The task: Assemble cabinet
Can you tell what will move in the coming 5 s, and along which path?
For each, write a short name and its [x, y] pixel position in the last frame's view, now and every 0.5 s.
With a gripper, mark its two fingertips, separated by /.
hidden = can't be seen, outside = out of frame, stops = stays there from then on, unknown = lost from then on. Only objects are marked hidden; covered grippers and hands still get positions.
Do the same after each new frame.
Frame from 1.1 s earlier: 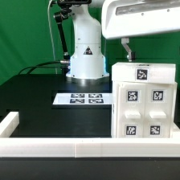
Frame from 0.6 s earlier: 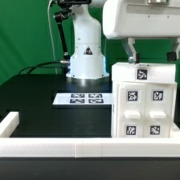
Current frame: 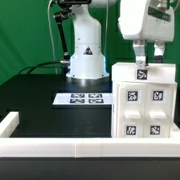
white cabinet top: [144, 73] [144, 73] [144, 73] [146, 73] [148, 73] [144, 73] [144, 72] [145, 72] [145, 73] [146, 72] [143, 73]
gripper: [143, 65]/[157, 64] [140, 72]/[150, 70] [141, 71]/[149, 70] [136, 71]/[153, 70] [132, 70]/[157, 70] [129, 70]/[157, 70] [126, 69]/[154, 70] [130, 69]/[155, 70] [134, 69]/[155, 69] [139, 68]/[150, 69] [143, 68]/[141, 70]

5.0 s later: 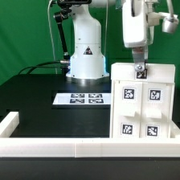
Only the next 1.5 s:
gripper: [143, 68]/[141, 70] [144, 68]/[139, 71] [149, 61]/[144, 64] [160, 50]/[158, 51]

